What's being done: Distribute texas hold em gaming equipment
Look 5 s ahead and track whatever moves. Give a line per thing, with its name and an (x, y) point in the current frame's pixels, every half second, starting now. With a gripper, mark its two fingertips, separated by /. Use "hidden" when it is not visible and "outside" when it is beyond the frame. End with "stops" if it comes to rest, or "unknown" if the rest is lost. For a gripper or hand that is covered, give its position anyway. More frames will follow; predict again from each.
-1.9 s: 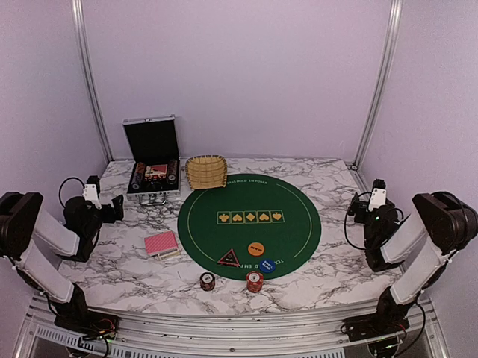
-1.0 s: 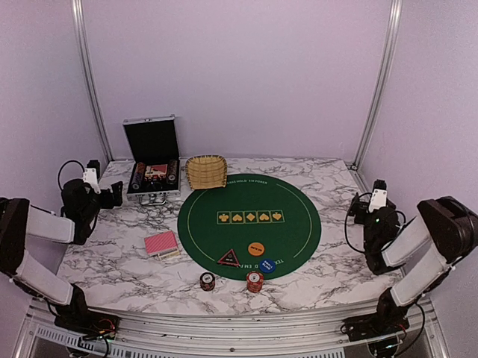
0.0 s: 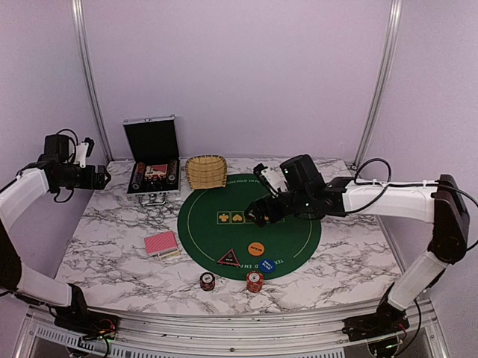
black and red triangular all-in marker: (229, 259) (229, 259) (229, 259) (227, 258) (215, 244) (202, 228) (196, 223) stops
orange big blind button: (256, 249) hidden hidden hidden (256, 249) (256, 249) (256, 249) (256, 249) hidden hidden (255, 239)
robot's left gripper: (87, 177)/(110, 178) (89, 184)/(112, 187) (90, 184)/(112, 187) (90, 180)/(112, 182) (90, 182)/(112, 184) (88, 180)/(111, 183) (90, 183)/(111, 188) (92, 187)/(113, 192) stops
robot's right gripper: (245, 213)/(268, 202) (221, 256)/(238, 240) (225, 268)/(238, 255) (230, 266)/(237, 258) (221, 251)/(225, 247) (209, 233)/(213, 231) (201, 228)/(209, 225) (225, 234)/(246, 224) (250, 256)/(270, 246) (253, 251)/(268, 245) (252, 240)/(264, 235)

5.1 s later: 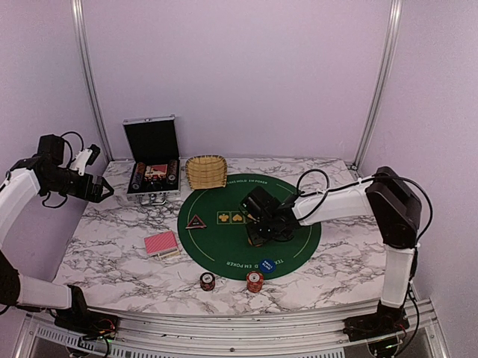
orange big blind button: (255, 239) (256, 242) (257, 243) hidden hidden hidden hidden (247, 194) stops
robot's right gripper: (253, 235)/(264, 231) (254, 233)/(271, 228) (252, 244)/(270, 238) (254, 244)/(266, 240) (250, 227)/(260, 225) (246, 204)/(256, 203) (244, 199)/(257, 197) (245, 220)/(266, 212) (257, 252)/(277, 241) (252, 263)/(269, 251) (258, 266)/(274, 255)

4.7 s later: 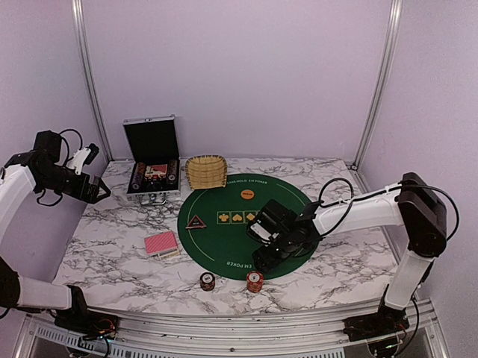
robot's left gripper: (89, 186)/(109, 193) (88, 183)/(108, 190) (88, 183)/(108, 190) (88, 183)/(108, 191) (88, 184)/(109, 191) (90, 184)/(109, 192) (101, 192)/(118, 203) stops
robot's right gripper: (256, 267)/(273, 255) (262, 265)/(276, 254) (282, 255)/(295, 247) (288, 253)/(301, 246) (291, 255)/(310, 244) (273, 230)/(296, 220) (235, 241)/(257, 226) (246, 284)/(264, 262) (246, 288)/(263, 268) (246, 287)/(260, 270) (249, 285)/(259, 273)

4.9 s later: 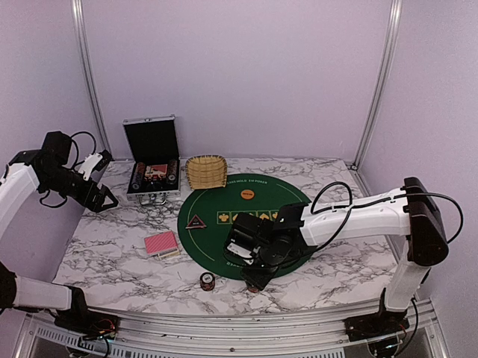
robot's right gripper: (249, 285)/(259, 273) (250, 284)/(258, 274) (246, 264)/(255, 255) (258, 205)/(269, 201) (263, 200)/(273, 197) (258, 201)/(267, 198) (256, 201)/(272, 195) (248, 200)/(269, 191) (243, 270)/(262, 251) (245, 289)/(262, 269) (247, 290)/(261, 274)

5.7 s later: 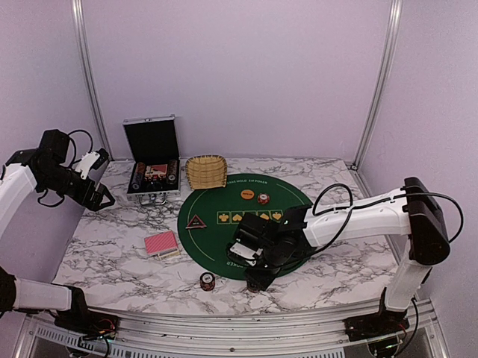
robot's right gripper: (250, 287)/(258, 278) (251, 285)/(259, 276) (226, 260)/(235, 251) (199, 245)/(208, 239) (194, 244)/(202, 238) (192, 244)/(203, 236) (205, 242)/(221, 230) (234, 276)/(253, 257) (242, 286)/(260, 266) (243, 289)/(258, 271) (247, 287)/(256, 276)

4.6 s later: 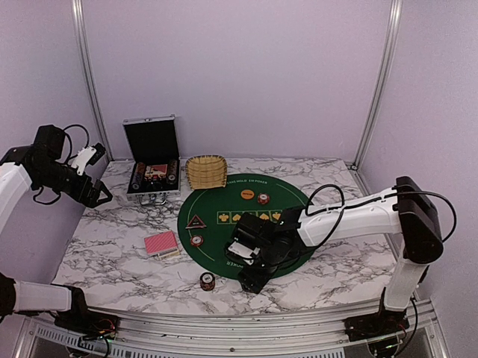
robot's right gripper: (244, 289)/(259, 273) (248, 286)/(256, 277) (248, 278)/(256, 270) (274, 231)/(284, 226) (300, 236)/(310, 233) (301, 242)/(311, 239) (299, 241)/(314, 237) (229, 233)/(251, 217) (196, 282)/(212, 261) (198, 286)/(210, 269) (200, 288)/(209, 274)

